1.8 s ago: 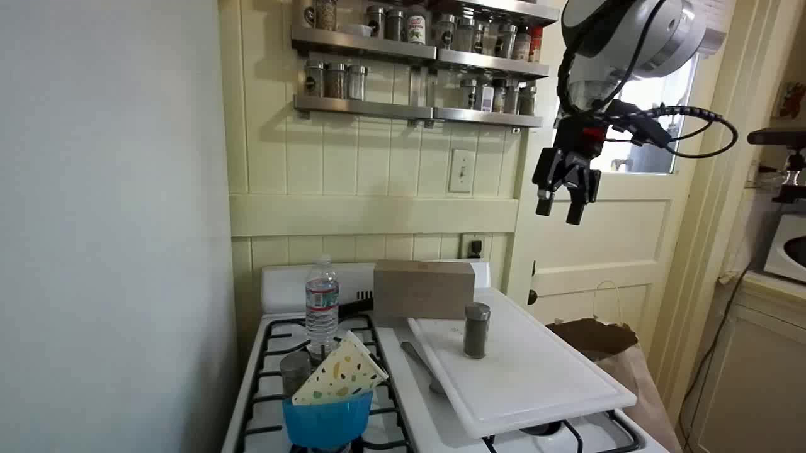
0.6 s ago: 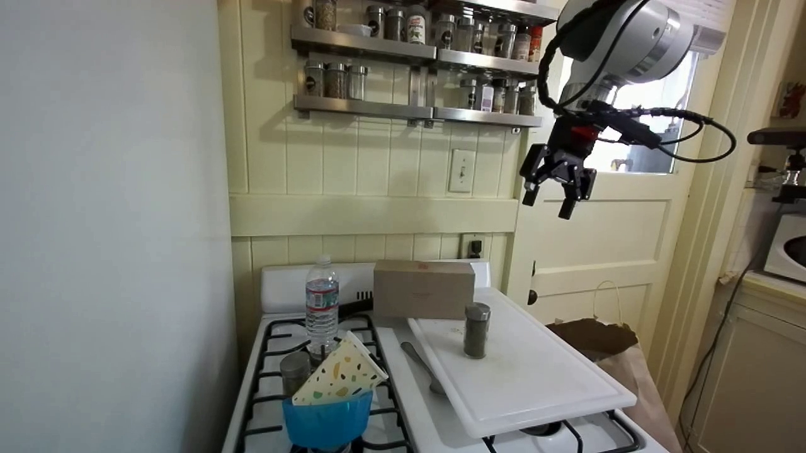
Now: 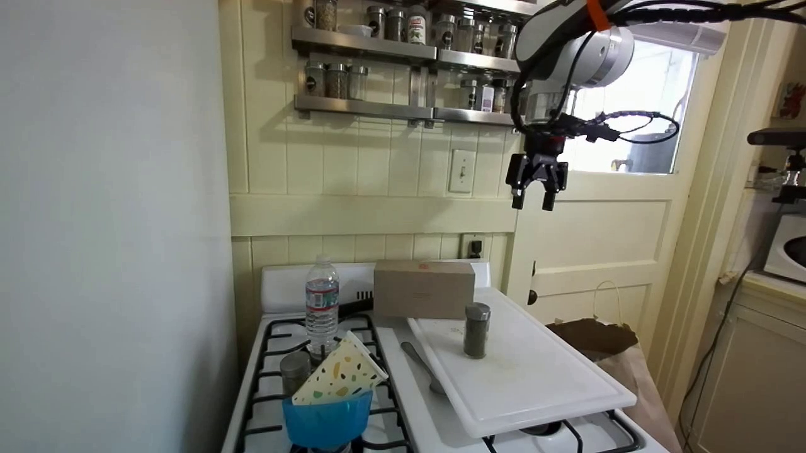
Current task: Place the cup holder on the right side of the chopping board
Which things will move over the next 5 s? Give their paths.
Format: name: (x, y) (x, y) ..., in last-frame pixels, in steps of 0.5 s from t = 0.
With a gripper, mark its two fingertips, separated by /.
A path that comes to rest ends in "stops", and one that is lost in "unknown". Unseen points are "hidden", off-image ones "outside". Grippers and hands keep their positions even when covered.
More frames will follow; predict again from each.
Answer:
brown cardboard box: (424, 289) (424, 289) (424, 289) (424, 289) (424, 289) (424, 289) (423, 291) (424, 278) (425, 265) (431, 257) (446, 259)
gripper: (547, 211)/(520, 210) (538, 206)/(515, 207) (496, 233)/(474, 229) (488, 237)/(467, 233) (465, 246)/(450, 244) (455, 264)/(444, 257) (455, 280)/(447, 268) (450, 280)/(446, 271) (445, 261)/(444, 258) (452, 240)/(451, 238) (461, 244)/(460, 244)

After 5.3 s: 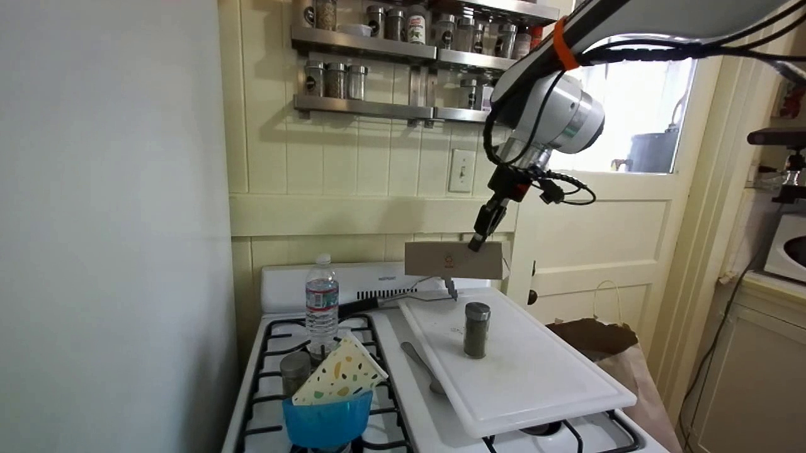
brown cardboard box: (455, 260) (507, 269) (562, 269) (565, 271) (571, 283) (576, 296) (564, 292) (544, 286) (532, 278) (520, 271) (521, 284)
gripper: (474, 250)/(473, 251) (518, 259)/(515, 260) (561, 258)/(556, 259) (564, 259)/(558, 261) (564, 261)/(558, 262) (564, 280)/(556, 281) (549, 279)/(541, 281) (533, 274)/(525, 275) (532, 272)/(524, 273) (510, 262)/(503, 262) (515, 286)/(508, 287)

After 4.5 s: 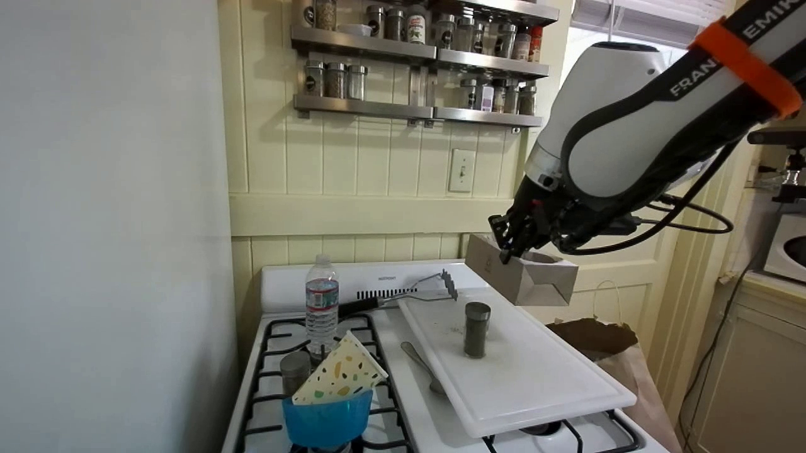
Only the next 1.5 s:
brown cardboard box: (520, 271) (521, 283) (521, 296) (521, 308)
gripper: (510, 261)/(503, 261) (514, 285)/(507, 286) (522, 293)/(516, 294) (515, 296)/(504, 297)

